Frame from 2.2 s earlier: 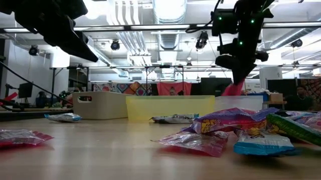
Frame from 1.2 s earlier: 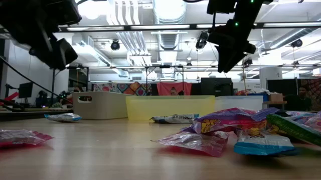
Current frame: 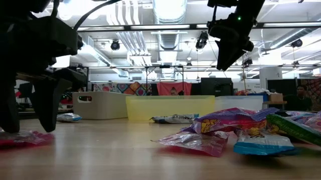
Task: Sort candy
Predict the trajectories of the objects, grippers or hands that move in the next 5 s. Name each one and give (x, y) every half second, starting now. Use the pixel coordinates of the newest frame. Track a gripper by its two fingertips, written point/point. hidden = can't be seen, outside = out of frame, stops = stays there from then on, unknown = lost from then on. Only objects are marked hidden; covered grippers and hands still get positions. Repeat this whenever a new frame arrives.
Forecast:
red candy packet: (22, 138) (32, 134) (66, 101) (124, 59) (139, 55) (149, 55) (183, 59) (228, 74) hidden hidden hidden
robot's left gripper: (47, 132)/(14, 135) (31, 146)/(28, 146) (74, 96)/(74, 96) (122, 56)/(122, 56) (135, 52)/(135, 52) (137, 52)/(137, 52) (134, 40)/(136, 41) (126, 21)/(127, 20) (119, 25)/(119, 24) (112, 38)/(111, 37) (112, 38)/(111, 36)
robot's right gripper: (219, 69)/(224, 69) (219, 69)/(223, 69) (204, 56)/(207, 59) (165, 30)/(168, 38) (148, 53)/(155, 59) (150, 57)/(151, 57) (193, 58)/(193, 58) (233, 77)/(233, 77) (226, 88)/(226, 88) (225, 89)/(228, 89) (225, 76)/(231, 77)

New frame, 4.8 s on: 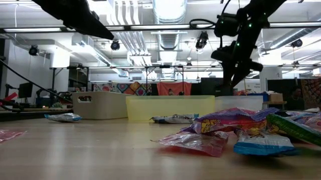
blue and green candy bag: hidden hidden hidden hidden hidden hidden (227, 78) (187, 51) (174, 48) (170, 49) (167, 53)
robot's left gripper: (112, 38)/(111, 37) (111, 39)/(110, 38) (114, 35)/(113, 33) (119, 27)/(118, 26) (121, 34)/(120, 33) (124, 43)/(124, 43) (136, 34)/(136, 33) (157, 37)/(159, 30) (161, 47)/(165, 40) (165, 43)/(165, 43) (164, 42)/(164, 42)
robot's right gripper: (225, 84)/(232, 85) (218, 62)/(223, 66) (240, 62)/(243, 68) (276, 109)/(278, 108) (275, 124)/(275, 121) (265, 123)/(265, 123) (223, 75)/(223, 75) (178, 43)/(178, 43) (171, 50)/(171, 50) (170, 48)/(170, 48) (169, 49)/(171, 47)

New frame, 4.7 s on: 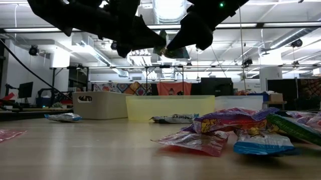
blue and green candy bag: (170, 48) (165, 57) (135, 90) (111, 117) (111, 118) (109, 104) (106, 80) (105, 73) (109, 87) hidden hidden
robot's left gripper: (165, 43)/(165, 43) (160, 50)/(160, 50) (125, 55)/(125, 55) (109, 92)/(103, 93) (111, 117)/(101, 123) (109, 120)/(109, 121) (110, 79)/(110, 79) (105, 71)/(105, 71) (114, 86)/(114, 86) (117, 96)/(118, 96) (117, 89)/(119, 89)
robot's right gripper: (170, 48)/(170, 48) (168, 49)/(171, 46) (168, 48)/(171, 46) (167, 49)/(170, 47) (168, 51)/(171, 49) (168, 51)/(171, 49) (169, 51)/(172, 49) (168, 51)/(172, 49) (169, 51)/(172, 50) (172, 55)/(175, 53) (170, 56)/(173, 55)

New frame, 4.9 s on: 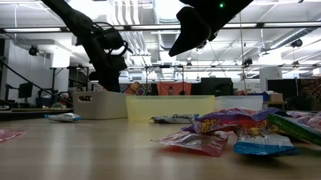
purple and pink candy bag: (231, 120) (231, 120) (231, 120) (231, 120) (231, 120) (231, 120) (228, 120) (225, 120) (222, 120) stops
robot's left gripper: (116, 94)/(119, 93) (127, 55)/(127, 52) (124, 31)/(122, 27) (126, 42)/(125, 39) (128, 45)/(126, 41) (130, 41)/(129, 37) (131, 41)/(130, 38) (131, 41)/(131, 38) (131, 41)/(131, 39) (132, 42)/(132, 41) (131, 43)/(131, 44)
robot's right gripper: (171, 55)/(175, 54) (189, 54)/(186, 62) (232, 60)/(225, 70) (257, 89)/(249, 92) (240, 99)/(234, 100) (244, 120)/(241, 120) (236, 108)/(234, 108) (245, 134)/(244, 134) (231, 109)/(230, 109) (228, 86)/(236, 90) (225, 105)/(241, 108)

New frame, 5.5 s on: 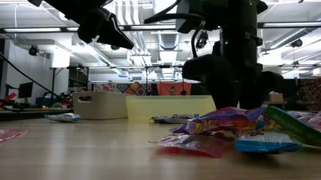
red candy packet: hidden hidden (229, 85) (230, 64) hidden hidden hidden hidden hidden hidden hidden
silver and blue candy bar: (63, 118) (63, 118) (63, 118) (63, 118) (63, 118) (63, 118) (63, 118) (63, 118) (63, 117) (71, 94) (150, 49)
robot's left gripper: (132, 46)/(132, 47) (132, 46)/(132, 48) (132, 47)/(133, 47) (126, 48)/(126, 48) (75, 76)/(70, 74) (59, 92)/(51, 93) (64, 96)/(54, 101) (71, 112)/(64, 120) (67, 118)/(66, 119) (77, 94)/(77, 94) (151, 46)/(151, 46)
robot's right gripper: (228, 133)/(245, 132) (230, 129)/(237, 128) (223, 87)/(226, 88) (229, 66)/(231, 66) (230, 88)/(232, 88) (230, 99)/(235, 97) (225, 84)/(232, 83) (221, 77)/(227, 76) (219, 75)/(225, 75) (218, 74)/(224, 74) (217, 64)/(222, 66)

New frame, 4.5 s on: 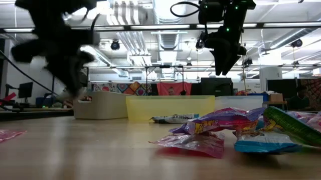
silver and blue candy bar: (71, 94) (150, 49) (159, 82) hidden hidden hidden hidden hidden hidden hidden hidden
purple and red candy pouch: (298, 118) (298, 118) (298, 118) (298, 118) (298, 118) (298, 118) (298, 118) (301, 121) (296, 117) (239, 75) (197, 20)
robot's left gripper: (77, 94)/(77, 94) (151, 46)/(151, 46) (160, 81)/(160, 81) (157, 93)/(157, 95) (157, 90)/(157, 92) (155, 60)/(155, 61) (136, 44)/(136, 42) (135, 42)/(135, 39) (138, 43)/(138, 41) (150, 38)/(149, 34) (164, 21)/(158, 11)
robot's right gripper: (218, 74)/(224, 74) (217, 64)/(222, 66) (222, 45)/(227, 51) (231, 36)/(237, 45) (234, 47)/(241, 55) (268, 84)/(275, 87) (309, 108)/(315, 107) (308, 130)/(311, 126) (298, 128)/(298, 127) (237, 78)/(237, 78) outside

